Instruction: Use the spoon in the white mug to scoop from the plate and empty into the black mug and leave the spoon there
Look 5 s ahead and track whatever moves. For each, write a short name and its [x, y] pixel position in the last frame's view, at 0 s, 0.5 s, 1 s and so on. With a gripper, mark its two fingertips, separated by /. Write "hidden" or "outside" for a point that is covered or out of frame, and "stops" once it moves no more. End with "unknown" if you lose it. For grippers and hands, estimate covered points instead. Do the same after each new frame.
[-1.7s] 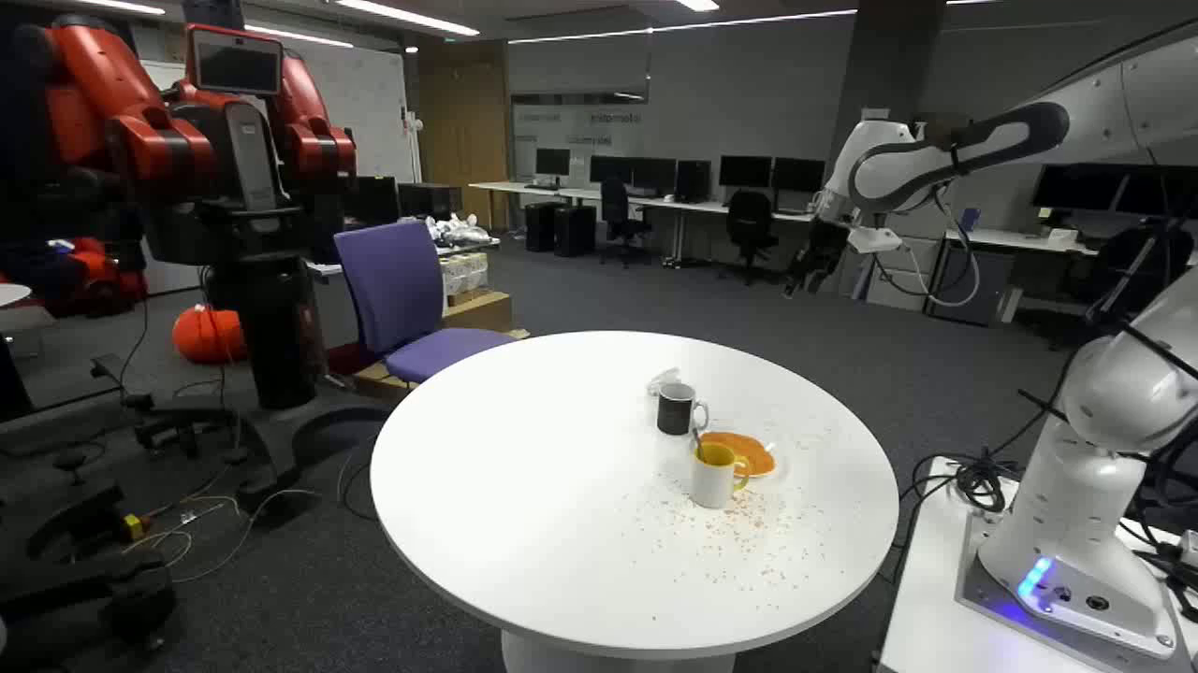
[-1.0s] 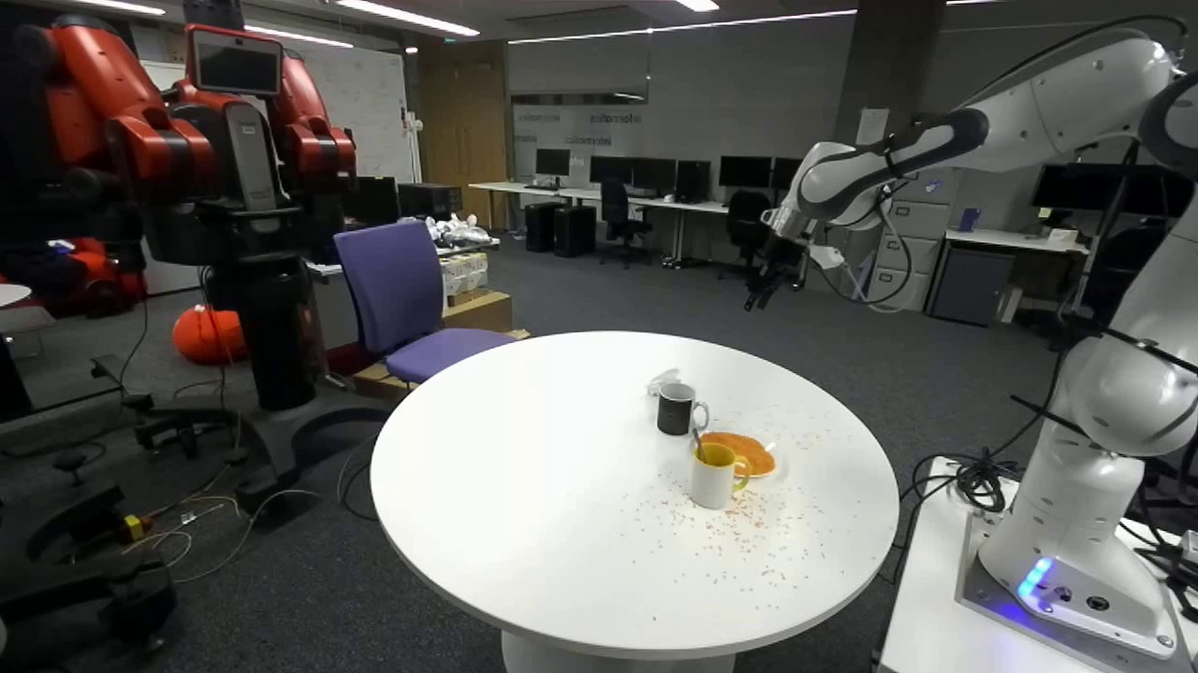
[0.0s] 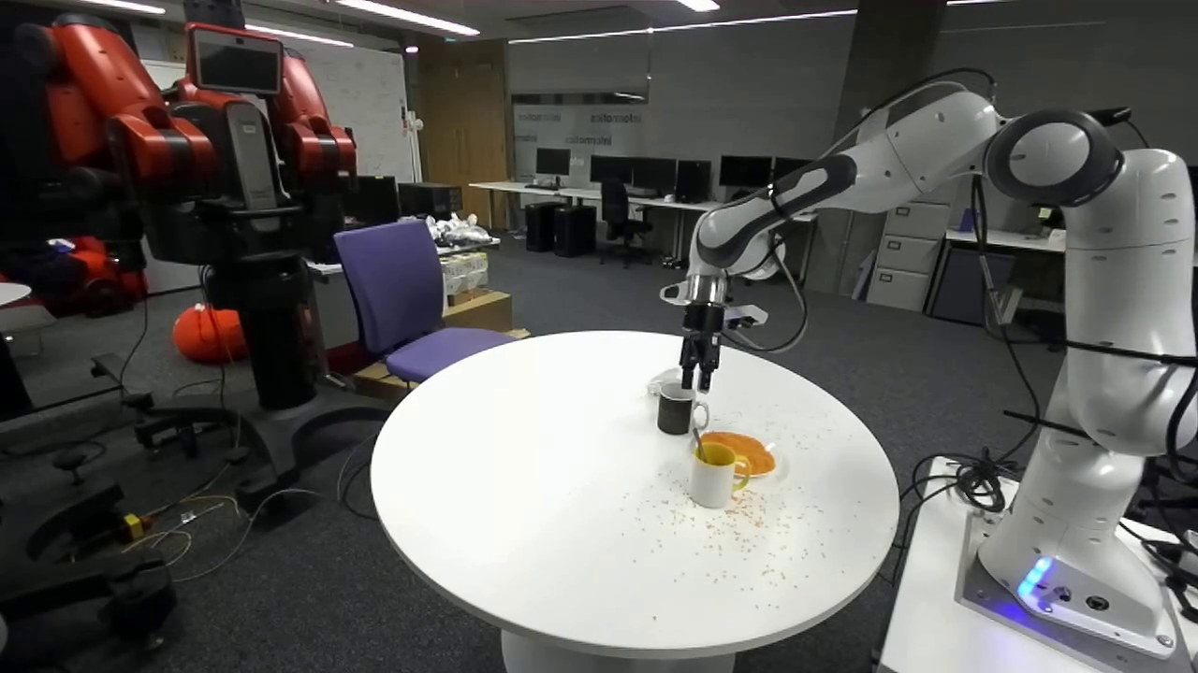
gripper: [686, 389]/[702, 394] [698, 401]/[721, 401] [690, 399]/[711, 404] [693, 414]/[717, 418] [694, 428]/[721, 434] [678, 434]/[704, 444] [684, 443]/[697, 448] [680, 433]/[697, 439] [692, 435]/[706, 440] stops

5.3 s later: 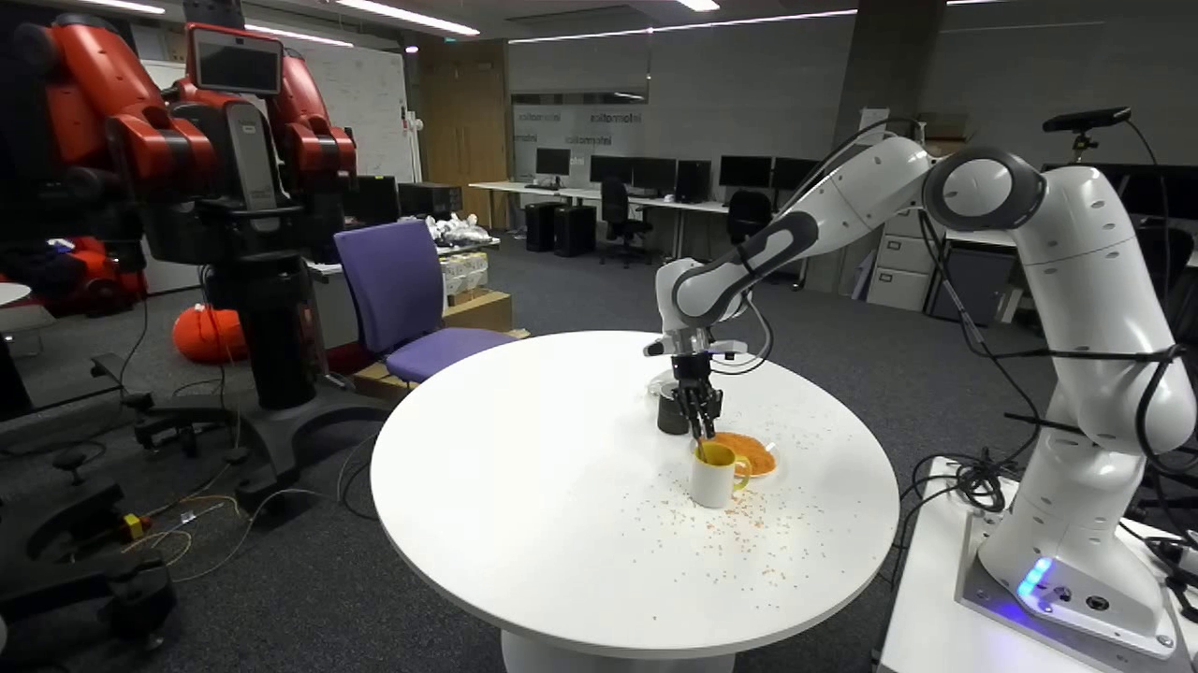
metal spoon: [704, 462] [704, 462] [706, 461] [705, 456] [696, 430] [698, 405] [726, 368] [773, 378] [794, 394] [791, 391] [777, 393]
gripper: [697, 436]/[710, 439] [696, 437]/[710, 440] [701, 441]/[705, 442] [701, 438]/[702, 438] [694, 413]/[695, 414] [694, 381]/[695, 382] [727, 351]/[727, 352] [780, 359]/[781, 359] [796, 375]/[796, 375] [793, 375]/[793, 376] [780, 379]/[780, 380]

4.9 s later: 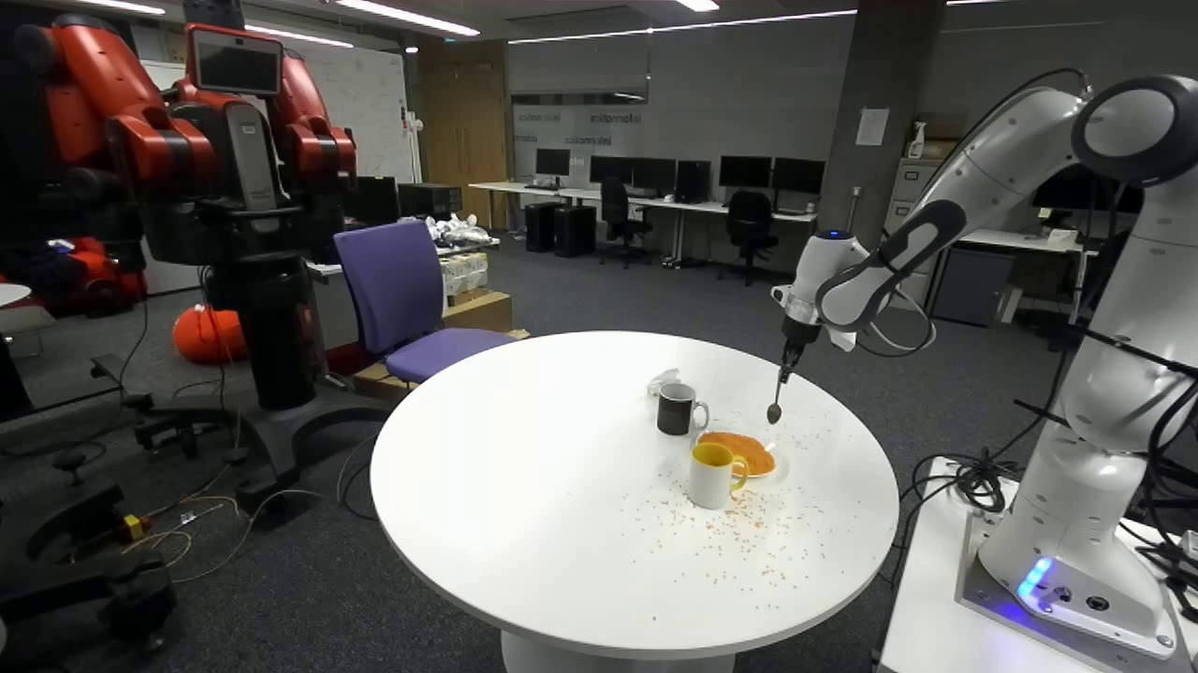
metal spoon: [779, 393] [766, 396] [751, 394] [749, 398] [753, 403] [754, 410] [754, 412] [755, 417] [761, 423] stops
gripper: [781, 380]/[781, 380] [771, 382]/[770, 382] [757, 379]/[757, 379] [753, 383]/[753, 383] [757, 386]/[757, 387] [758, 395]/[758, 396] [758, 396]/[758, 396] [761, 400]/[761, 400] [769, 406]/[769, 406] [778, 409]/[778, 409] [774, 416]/[774, 416]

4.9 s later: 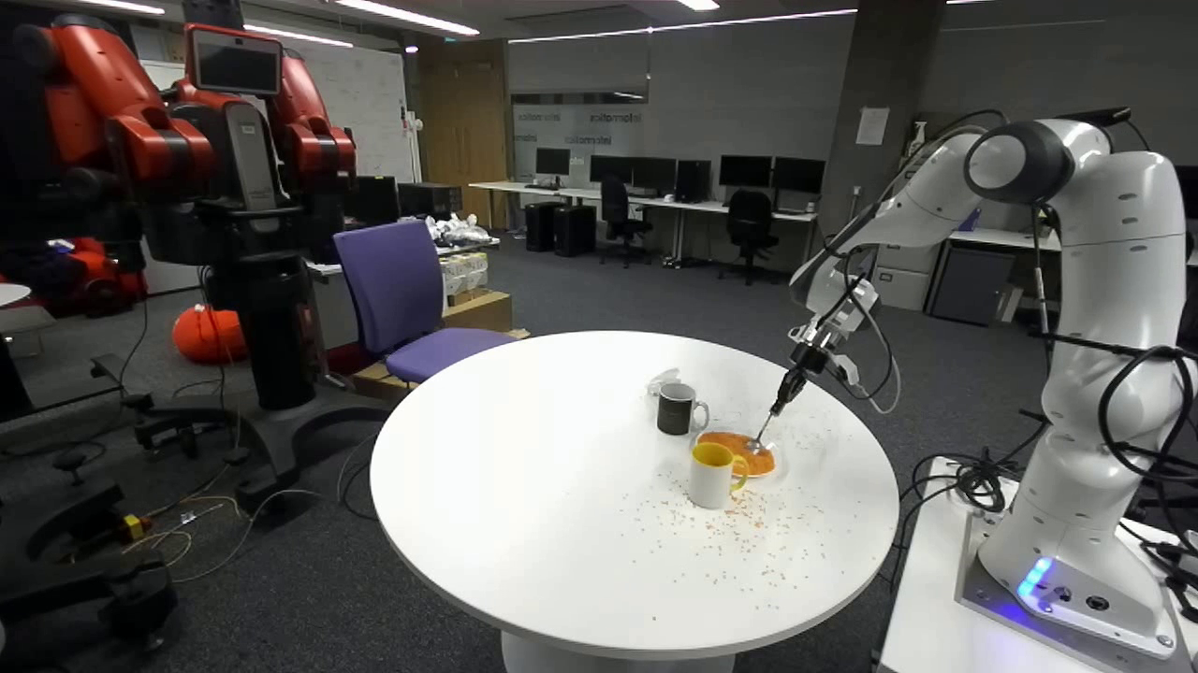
metal spoon: [764, 428] [769, 433] [766, 437] [763, 440] [759, 443] [755, 440] [750, 438] [746, 433] [744, 419] [739, 404] [728, 387]
gripper: [774, 415]/[774, 415] [780, 422]/[780, 422] [781, 427]/[781, 427] [774, 434]/[774, 434] [771, 436]/[771, 436] [766, 435]/[766, 435] [762, 432]/[762, 431] [760, 426]/[760, 426] [757, 417]/[757, 417] [756, 398]/[756, 398] [749, 375]/[749, 375]

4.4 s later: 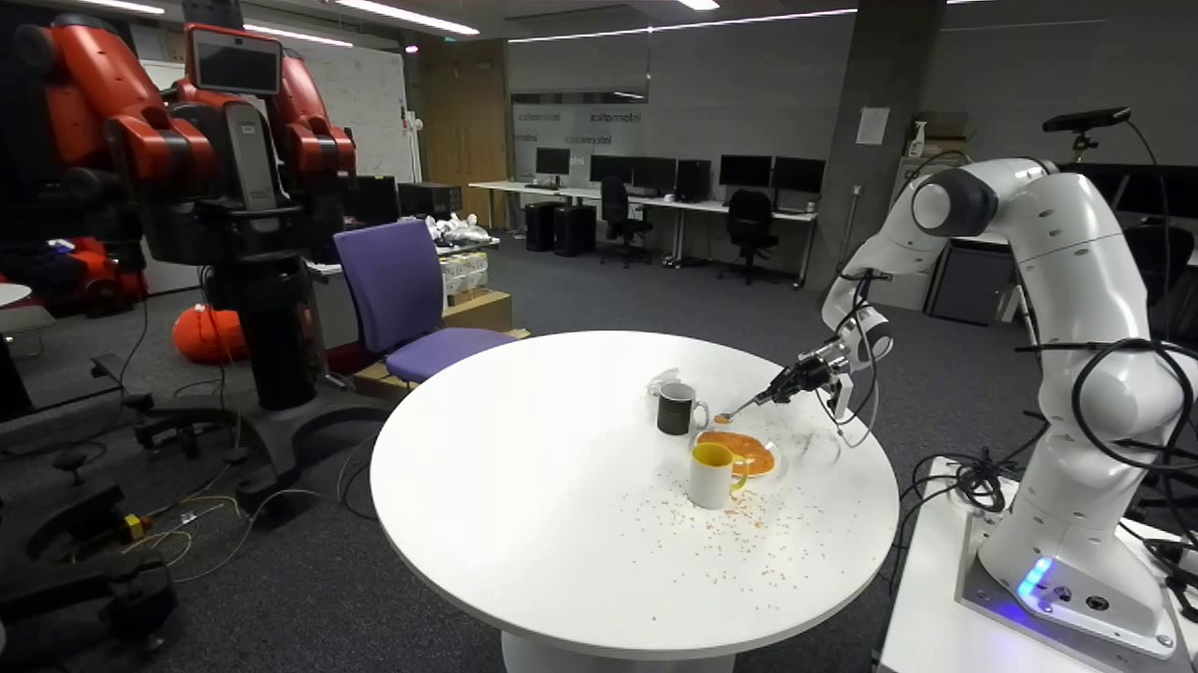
metal spoon: [741, 408] [730, 390] [718, 373] [707, 357] [694, 363] [693, 364] [689, 371] [687, 374] [685, 377] [682, 373] [680, 386]
gripper: [757, 404]/[757, 403] [751, 379]/[751, 379] [739, 362]/[739, 362] [722, 354]/[722, 354] [709, 358]/[709, 358] [709, 358]/[709, 357] [705, 362]/[705, 362] [705, 369]/[705, 369] [695, 367]/[695, 367] [693, 361]/[693, 362] [687, 353]/[689, 355]

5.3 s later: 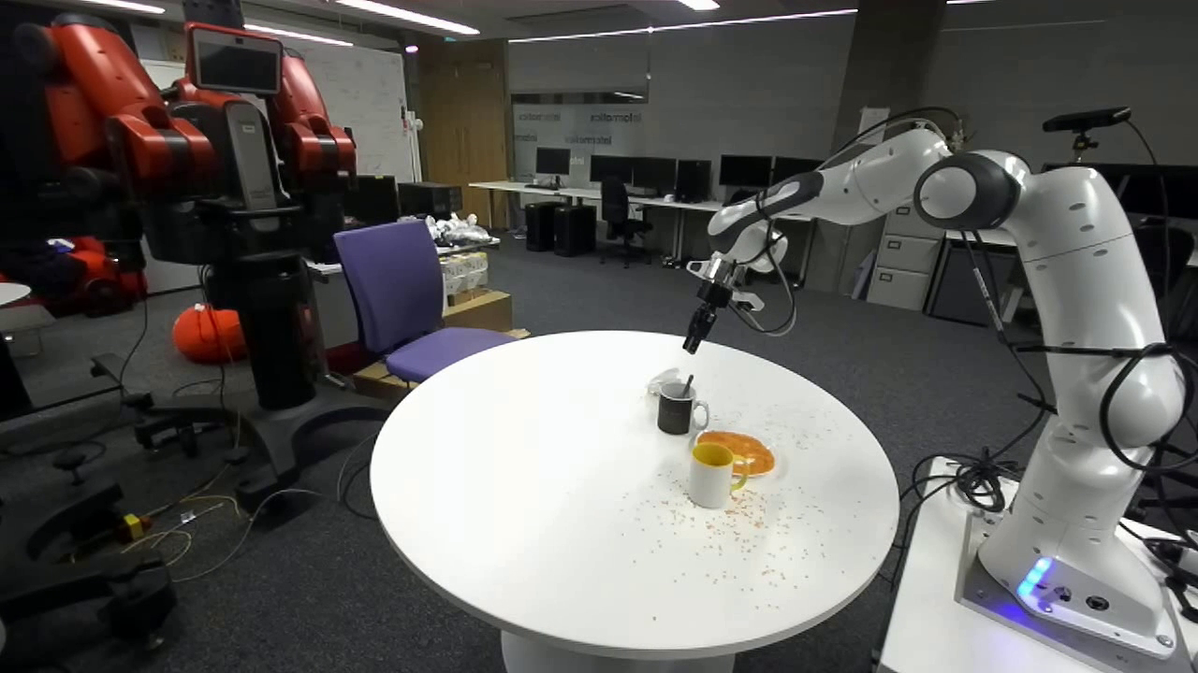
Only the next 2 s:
gripper: [686, 350]/[691, 354] [711, 332]/[719, 333] [760, 294]/[764, 299] [783, 254]/[778, 269] [795, 228]/[780, 247]

